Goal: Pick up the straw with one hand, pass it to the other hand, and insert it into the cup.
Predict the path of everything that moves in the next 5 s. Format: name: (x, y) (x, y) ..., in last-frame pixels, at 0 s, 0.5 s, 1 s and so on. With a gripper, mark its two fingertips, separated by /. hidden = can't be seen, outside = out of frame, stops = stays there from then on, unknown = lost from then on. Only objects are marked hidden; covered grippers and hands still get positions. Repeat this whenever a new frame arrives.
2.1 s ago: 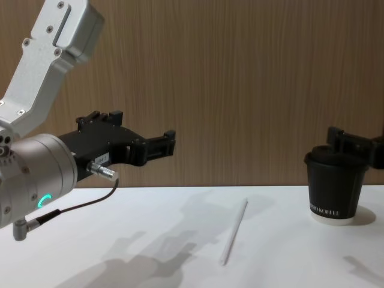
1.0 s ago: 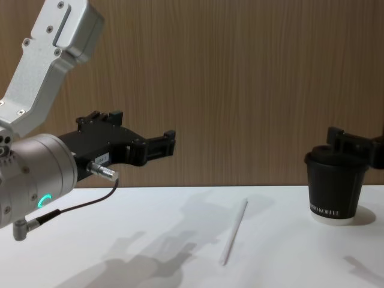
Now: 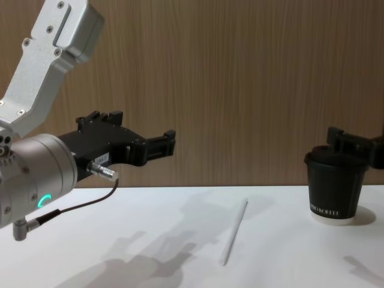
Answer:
left gripper: (118, 118)/(172, 139) (121, 123)/(175, 142) (127, 141)/(182, 156) (131, 166)/(187, 177) (142, 190)/(196, 200) (173, 195)/(227, 205) (190, 196)/(246, 207) (193, 202)/(250, 215) (195, 211)/(252, 224) (197, 221)/(254, 232) (200, 230)/(256, 240)

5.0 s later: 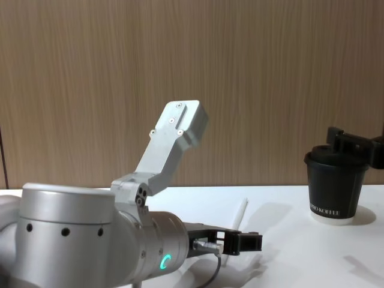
left gripper: (200, 230)/(256, 240) (199, 234)/(253, 244) (198, 238)/(250, 248) (199, 241)/(245, 249) (201, 242)/(242, 249) (202, 242)/(239, 249) (204, 242)/(236, 248) (206, 243)/(233, 248) (209, 244)/(230, 248) (213, 245)/(228, 248) (216, 246)/(226, 248)

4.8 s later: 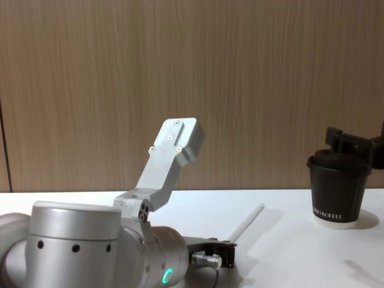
white straw: (236, 234) (235, 232) (235, 232) (235, 232) (236, 230) (242, 218) (248, 194) (253, 162) (259, 130) (268, 108) (278, 91)
left gripper: (215, 245)/(227, 248) (218, 246)/(226, 248) (218, 246)/(226, 248) (218, 246)/(226, 248) (219, 244)/(226, 246) (224, 232)/(231, 234) (229, 210)/(235, 212) (233, 180)/(240, 182) (237, 151)/(244, 153) (244, 129)/(252, 131) (254, 112)/(261, 114)

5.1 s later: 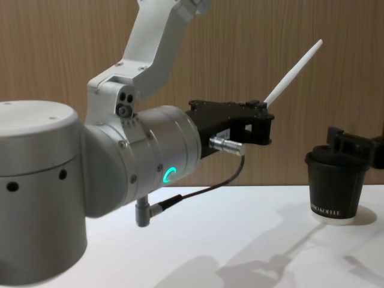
right gripper: (331, 136)/(383, 127) (331, 136)/(383, 127) (331, 136)/(383, 127) (331, 136)/(383, 127) (331, 136)/(383, 127) (331, 136)/(383, 127) (331, 136)/(383, 127) (331, 136)/(383, 127) (331, 136)/(383, 127) (330, 134)/(383, 126) (330, 121)/(383, 116)

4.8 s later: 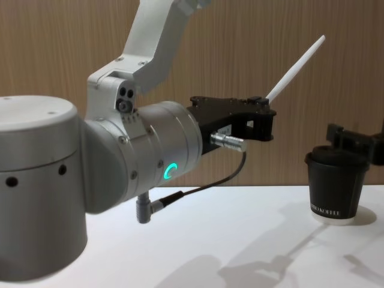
white straw: (282, 85) (282, 85) (282, 85) (282, 85) (282, 85) (282, 85) (282, 85) (282, 85) (283, 84) (285, 81) (289, 77)
right gripper: (330, 133)/(383, 124) (331, 103)/(383, 102) (332, 73)/(376, 87) (322, 45)/(357, 75) (303, 31)/(334, 70) (277, 34)/(307, 74) (267, 41)/(297, 80) (265, 50)/(293, 84) (270, 59)/(289, 81) (277, 65)/(287, 77) (280, 67)/(286, 74)

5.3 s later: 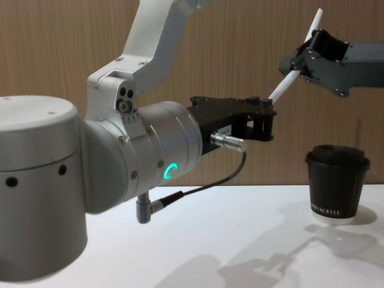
white straw: (292, 75) (295, 68) (311, 51) (329, 33) (336, 28) (332, 41) (330, 52) (332, 63) (330, 75) (330, 85) (326, 124)
left gripper: (256, 104)/(269, 107) (244, 102)/(285, 110) (234, 100)/(296, 113) stops
right gripper: (281, 68)/(286, 73) (284, 55)/(289, 61) (301, 32)/(306, 36) (323, 3)/(328, 6) (327, 3)/(333, 4) (323, 19)/(330, 19) (321, 35)/(328, 34) (321, 49)/(329, 48) (320, 62)/(327, 61) (319, 72)/(326, 70) (312, 78)/(328, 73)

